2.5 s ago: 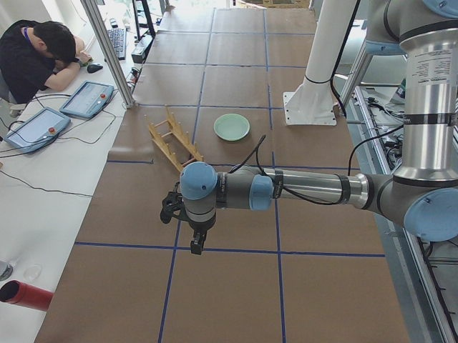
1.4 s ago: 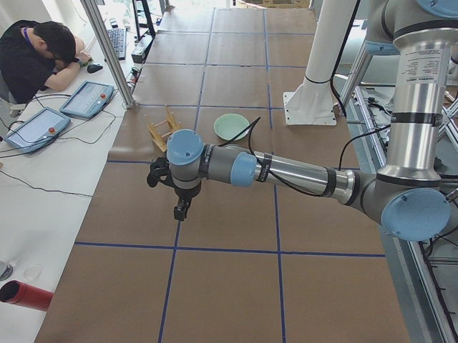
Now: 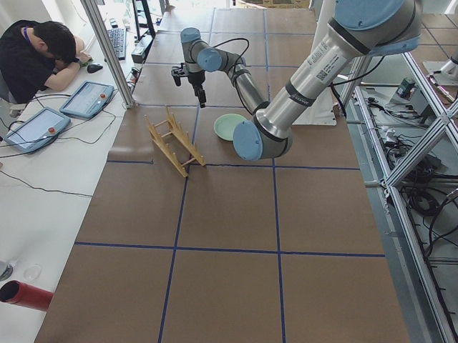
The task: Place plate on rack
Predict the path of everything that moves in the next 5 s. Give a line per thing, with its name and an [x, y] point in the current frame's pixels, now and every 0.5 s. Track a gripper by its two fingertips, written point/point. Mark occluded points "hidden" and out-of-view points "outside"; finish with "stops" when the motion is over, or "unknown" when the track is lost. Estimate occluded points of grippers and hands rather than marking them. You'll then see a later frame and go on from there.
light green plate: [232, 127] [232, 127] [232, 127] [232, 127] [232, 127] [230, 124] [217, 112] [193, 92] [170, 74] [157, 87] [144, 101]
black robot gripper: [202, 108]/[205, 106] [212, 113]/[215, 111] [222, 117]/[224, 115] [223, 119]/[225, 116] [225, 120]/[225, 118] [224, 114]/[224, 112] [212, 100]/[212, 98] [190, 80]/[189, 78] [168, 62]/[167, 59] [155, 76]/[153, 74] [142, 90]/[140, 88]

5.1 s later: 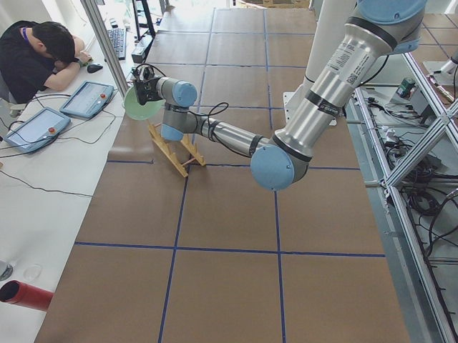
light green plate: [142, 102] [146, 105] [149, 107] [154, 110] [158, 113] stops
black robot gripper: [140, 91]/[138, 89] [144, 94]/[142, 92] [147, 96]/[145, 94] [151, 99]/[149, 96] [156, 102]/[154, 99] [163, 124]/[162, 121] [170, 148]/[170, 144] [177, 172]/[179, 168] [179, 220]/[181, 217] [181, 260]/[183, 257] [185, 264]/[187, 260]

